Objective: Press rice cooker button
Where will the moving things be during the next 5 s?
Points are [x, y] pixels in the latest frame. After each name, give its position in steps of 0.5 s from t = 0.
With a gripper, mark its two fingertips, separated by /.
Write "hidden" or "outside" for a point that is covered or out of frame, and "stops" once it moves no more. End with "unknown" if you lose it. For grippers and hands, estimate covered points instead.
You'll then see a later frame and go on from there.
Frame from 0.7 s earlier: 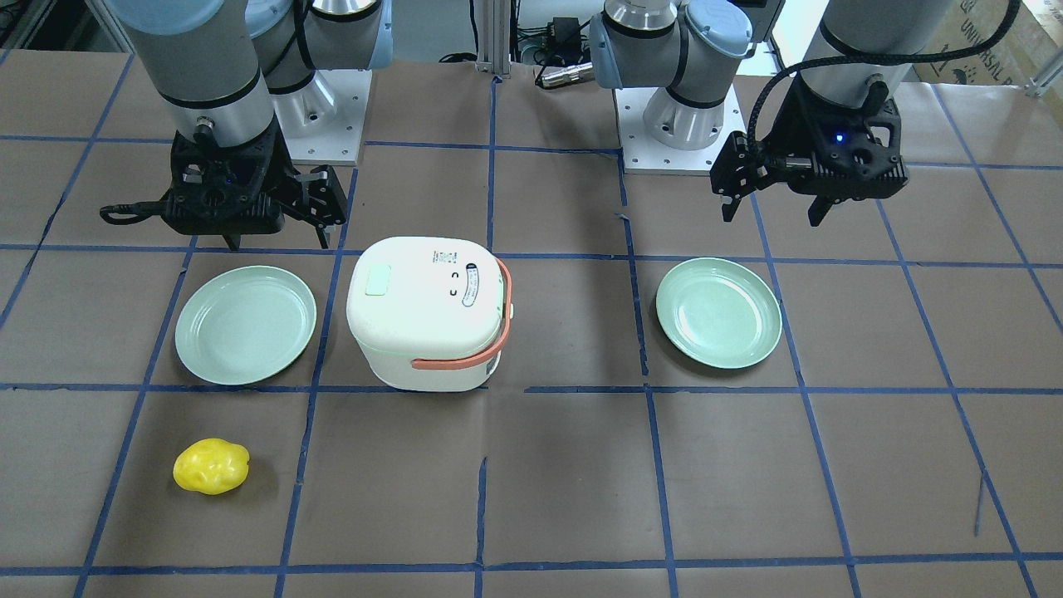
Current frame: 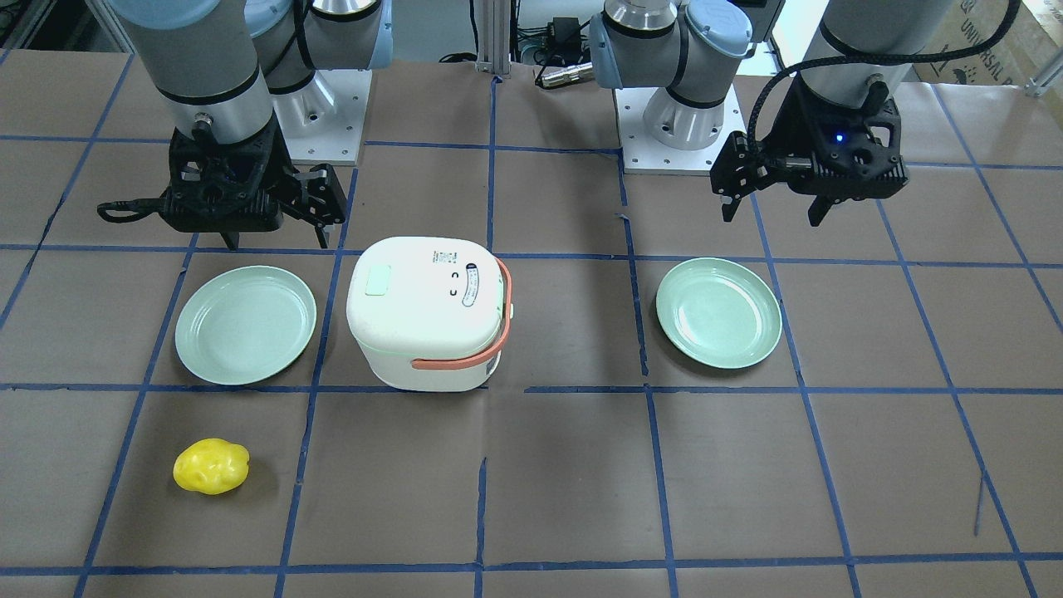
robot's right gripper: [321, 242]/[238, 246] [321, 242]/[238, 245] [328, 242]/[246, 238] [353, 235]/[272, 228] [384, 239]/[309, 233] [374, 250]/[362, 250] [377, 255]/[373, 255] [378, 269]/[375, 269] [381, 279]/[376, 280] stops

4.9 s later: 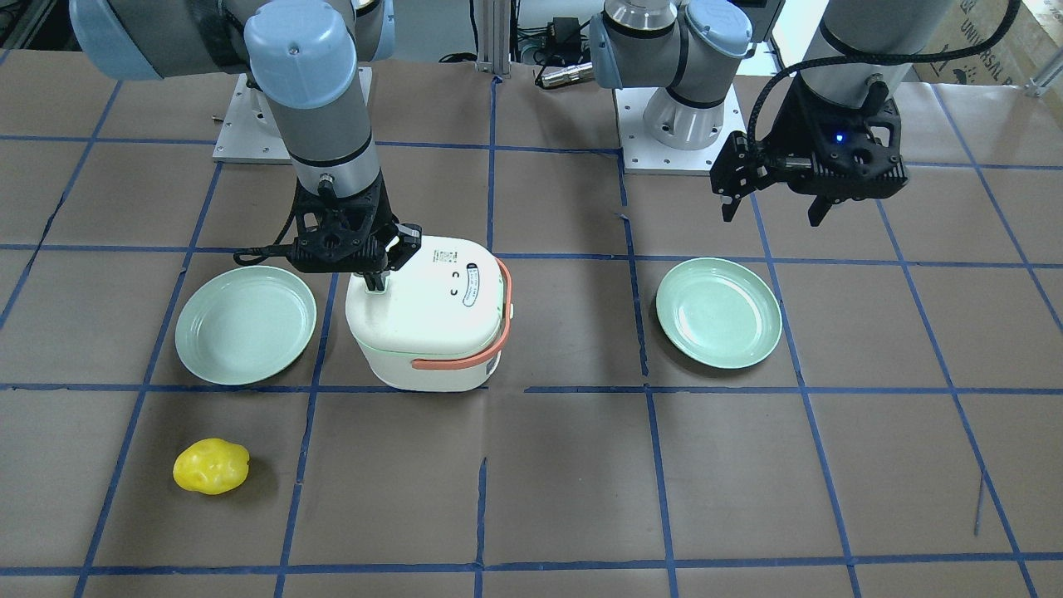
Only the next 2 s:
white rice cooker lid: [425, 292] [455, 272] [484, 254] stops
robot's right gripper: [380, 284]/[373, 284] [363, 256]/[315, 256] [307, 235]/[218, 239] [289, 244]/[201, 250] [296, 244]/[211, 250]

